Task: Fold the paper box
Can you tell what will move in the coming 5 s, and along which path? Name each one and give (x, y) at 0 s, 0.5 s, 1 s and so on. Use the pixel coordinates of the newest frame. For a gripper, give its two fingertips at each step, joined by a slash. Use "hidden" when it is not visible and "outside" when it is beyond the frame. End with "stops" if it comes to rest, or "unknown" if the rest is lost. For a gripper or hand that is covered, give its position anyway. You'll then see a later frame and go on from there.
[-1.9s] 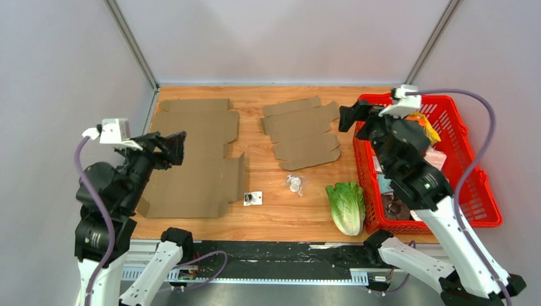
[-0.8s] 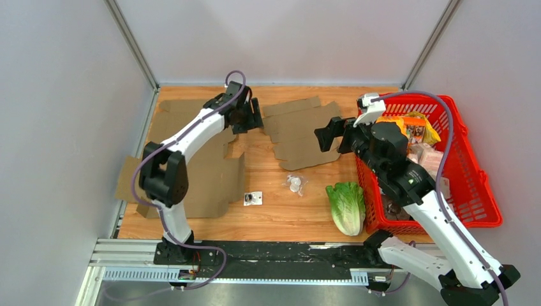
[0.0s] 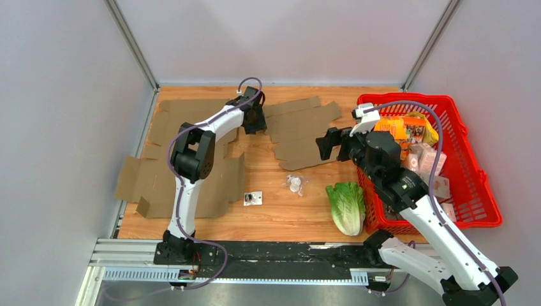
small brown cardboard box blank: (302, 133) (298, 126) (254, 115) (249, 150) (261, 160) (264, 150) (267, 154) (267, 153) (272, 154) (274, 148) (273, 149)
robot's left gripper: (256, 132)/(264, 130) (263, 105)/(263, 105) (239, 86)/(239, 86) (225, 129)/(225, 129) (229, 130)/(229, 130) (231, 115)/(237, 118) (264, 98)/(268, 99) (277, 106)/(277, 106) (281, 127)/(281, 127) (233, 123)/(240, 125) (233, 114)/(233, 114)
robot's right gripper: (317, 140)/(343, 134) (311, 139)/(338, 132) (289, 104)/(314, 88) (275, 117)/(287, 90) (277, 125)/(277, 125) (283, 130)/(283, 130) (284, 135)/(284, 135) (284, 133)/(284, 133) (283, 129)/(283, 129) (288, 129)/(288, 129) (288, 131)/(288, 131)

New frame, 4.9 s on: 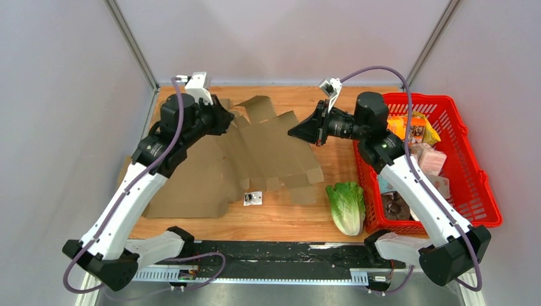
small brown cardboard box blank: (272, 150) (277, 146) (278, 156) (279, 166) (279, 174) (279, 179) (279, 184) (279, 194) (280, 207) (275, 215) (272, 208)
green lettuce head: (346, 207) (346, 207) (346, 207) (346, 207) (344, 205) (342, 202) (340, 198) stops
robot's left gripper: (232, 114)/(233, 114) (242, 117)/(242, 117) (248, 125)/(248, 125) (239, 126)/(246, 127) (199, 125)/(211, 130) (216, 134)/(227, 138) (220, 151)/(231, 155) (232, 149)/(242, 150) (241, 159)/(250, 161) (228, 158)/(237, 159) (231, 167)/(241, 167)
robot's right gripper: (288, 131)/(288, 131) (288, 130)/(288, 130) (285, 130)/(285, 130) (285, 136)/(285, 136) (303, 168)/(303, 168) (291, 170)/(291, 170) (294, 157)/(294, 157) (290, 166)/(290, 166) (288, 176)/(288, 176) (274, 182)/(274, 182) (268, 172)/(268, 172)

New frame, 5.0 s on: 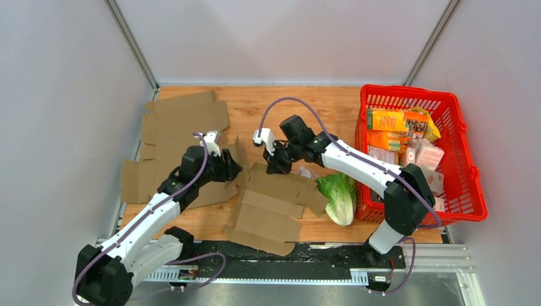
small brown cardboard box blank: (271, 207) (271, 205) (271, 205) (273, 206) (271, 205) (271, 203) (275, 202) (280, 201) (282, 195) (281, 190) (281, 182)
robot's left gripper: (231, 167)/(241, 167) (239, 164)/(246, 166) (249, 162)/(254, 164) (251, 163)/(251, 163) (243, 163)/(243, 163) (241, 164)/(241, 164) (241, 165)/(241, 165) (239, 167)/(244, 168) (217, 181)/(224, 181) (226, 185)/(235, 187) (238, 188)/(245, 190)
robot's right gripper: (267, 172)/(267, 172) (269, 170)/(269, 169) (267, 171)/(267, 171) (267, 173)/(271, 166) (266, 159)/(286, 169) (266, 154)/(272, 171) (269, 157)/(271, 164) stops

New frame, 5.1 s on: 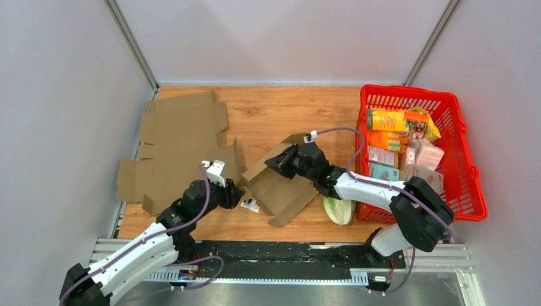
small brown cardboard box blank: (281, 180) (285, 179) (287, 178) (280, 166) (273, 154) (277, 146) (287, 137) (280, 135) stops
robot's left gripper: (237, 188)/(244, 190) (236, 190)/(244, 193) (234, 189)/(242, 191) (232, 185)/(240, 187) (222, 175)/(231, 177) (221, 174)/(231, 175) (228, 161)/(239, 161) (234, 146)/(244, 148) (234, 113)/(243, 112) (240, 122)/(248, 122) (237, 124)/(245, 124)
robot's right gripper: (266, 161)/(267, 162) (271, 162)/(271, 163) (274, 159)/(275, 160) (278, 152)/(278, 153) (260, 138)/(261, 139) (273, 124)/(273, 125) (279, 117)/(280, 118) (279, 117)/(281, 121) (260, 127)/(276, 133) (266, 118)/(283, 127) (263, 116)/(280, 126)

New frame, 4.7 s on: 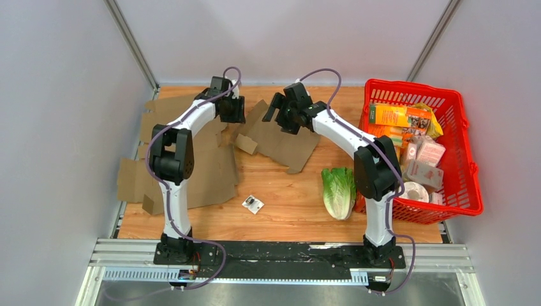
small brown cardboard box blank: (278, 134) (279, 136) (284, 137) (288, 139) (290, 144) (285, 144) (292, 143) (287, 136) (284, 136) (285, 139) (286, 141)
robot's left gripper: (236, 121)/(244, 122) (242, 126)/(246, 126) (250, 128)/(250, 128) (256, 123)/(256, 123) (258, 129)/(258, 129) (257, 131)/(258, 132) (242, 130)/(251, 133) (240, 145)/(250, 149) (242, 149)/(252, 152) (239, 155)/(249, 159) (251, 156)/(257, 158)
robot's right gripper: (265, 120)/(282, 129) (263, 115)/(279, 125) (264, 114)/(276, 124) (265, 108)/(274, 117) (264, 111)/(272, 118) (266, 120)/(267, 121) (278, 125)/(278, 125) (274, 114)/(274, 114) (274, 116)/(274, 116) stops

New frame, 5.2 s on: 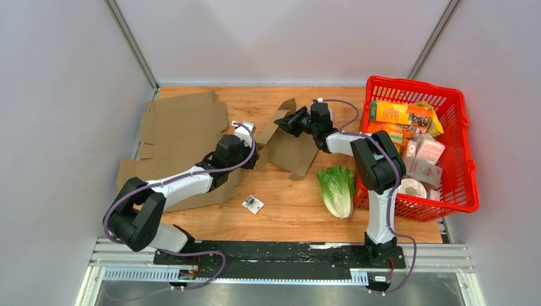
small brown cardboard box blank: (287, 142) (289, 144) (291, 145) (292, 149) (288, 155) (282, 159) (278, 160) (272, 158) (266, 158) (261, 159) (259, 159)
robot's left gripper: (255, 154)/(259, 155) (257, 155)/(266, 158) (260, 152)/(268, 155) (256, 150)/(267, 153) (252, 150)/(259, 151) (248, 144)/(248, 144) (250, 145)/(250, 145) (242, 138)/(242, 138) (233, 140)/(233, 140) (228, 142)/(228, 142) (225, 142)/(225, 142)
robot's right gripper: (275, 121)/(275, 122) (276, 123)/(276, 123) (276, 125)/(276, 125) (278, 127)/(278, 127) (278, 132)/(278, 132) (277, 136)/(277, 136) (278, 137)/(281, 145) (295, 128)/(318, 126) (280, 134)/(294, 137) (273, 127)/(279, 134) (273, 126)/(273, 126)

